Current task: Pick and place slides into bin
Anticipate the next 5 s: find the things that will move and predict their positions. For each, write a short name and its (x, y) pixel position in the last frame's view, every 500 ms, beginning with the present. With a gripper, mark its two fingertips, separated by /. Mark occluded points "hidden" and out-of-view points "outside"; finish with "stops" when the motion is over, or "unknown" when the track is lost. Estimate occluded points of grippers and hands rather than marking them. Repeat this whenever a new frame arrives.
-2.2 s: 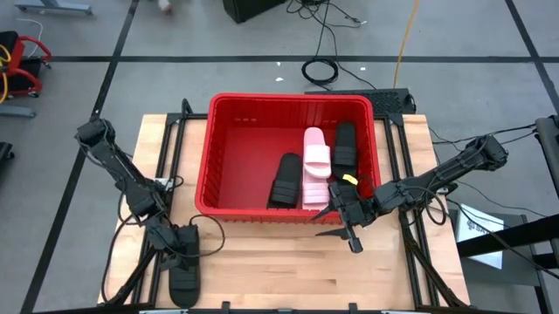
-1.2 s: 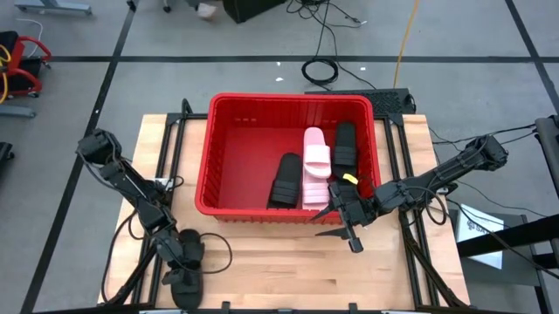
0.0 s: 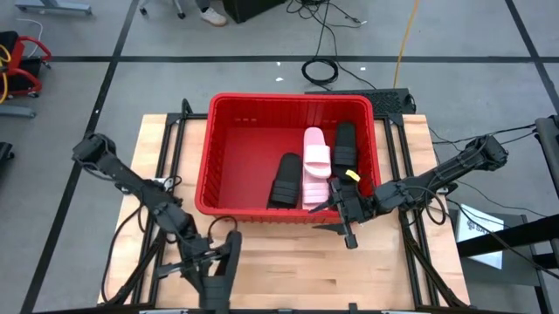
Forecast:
black slide sandal: (222, 277) (237, 244) (239, 186) (243, 141) (255, 133) (265, 134) (273, 137) (280, 147) (283, 147) (286, 148) (288, 149)
robot's left gripper: (202, 297)/(202, 297) (226, 262)/(225, 262) (233, 203)/(233, 203) (243, 154)/(243, 154) (258, 145)/(258, 145) (263, 152)/(263, 152) (274, 148)/(274, 148) (281, 161)/(281, 161) (287, 161)/(287, 161) stops
robot's right gripper: (313, 226)/(310, 213) (313, 227)/(310, 213) (312, 226)/(310, 212) (316, 190)/(317, 177) (321, 166)/(324, 154) (320, 156)/(324, 145) (320, 148)/(323, 137) (320, 147)/(323, 136) (316, 149)/(319, 138) stops

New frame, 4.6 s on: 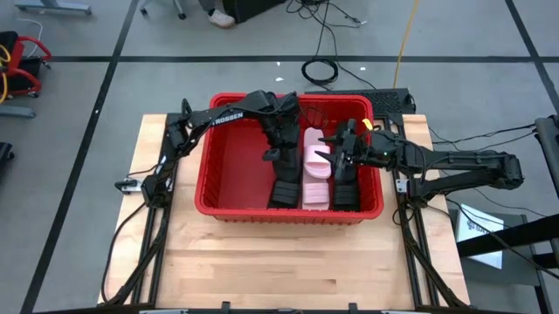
robot's left gripper: (287, 160)/(286, 161) (290, 157)/(288, 163) (292, 155)/(290, 164) (293, 149)/(291, 159) (289, 135)/(288, 145) (298, 131)/(298, 141) (294, 140)/(293, 149) (292, 138)/(292, 147) (295, 123)/(295, 133) (284, 102)/(285, 113) (263, 92)/(266, 105)
robot's right gripper: (316, 150)/(319, 139) (316, 149)/(319, 139) (316, 150)/(319, 139) (316, 150)/(319, 139) (316, 150)/(319, 139) (315, 152)/(318, 141) (315, 153)/(318, 142) (315, 153)/(318, 142) (315, 152)/(318, 142) (314, 155)/(317, 144) (314, 161)/(316, 149)

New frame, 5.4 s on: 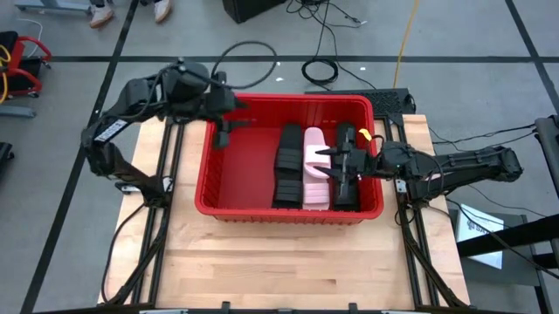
robot's left gripper: (248, 107)/(249, 122) (235, 126)/(234, 142) (211, 134)/(211, 149) (213, 155)/(212, 168) (201, 159)/(200, 173) (192, 163)/(191, 176) (191, 162)/(189, 175) (195, 166)/(193, 179) (203, 167)/(201, 179) (204, 174)/(201, 187) (208, 176)/(205, 189)
robot's right gripper: (314, 165)/(316, 152) (317, 162)/(318, 150) (332, 169)/(330, 157) (345, 177)/(342, 164) (348, 179)/(344, 166) (377, 181)/(372, 169) (396, 181)/(390, 169) (392, 182)/(387, 171) (388, 184)/(382, 173) (387, 184)/(382, 172) (377, 188)/(373, 177)

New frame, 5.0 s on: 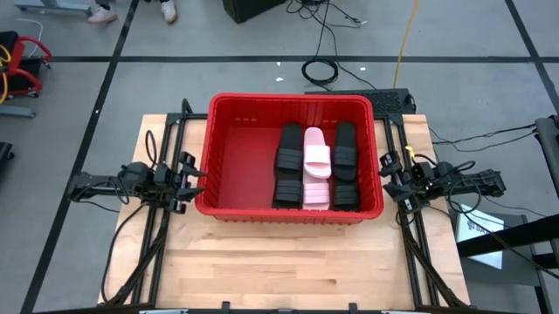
robot's right gripper: (377, 188)/(373, 177) (363, 195)/(360, 184) stops

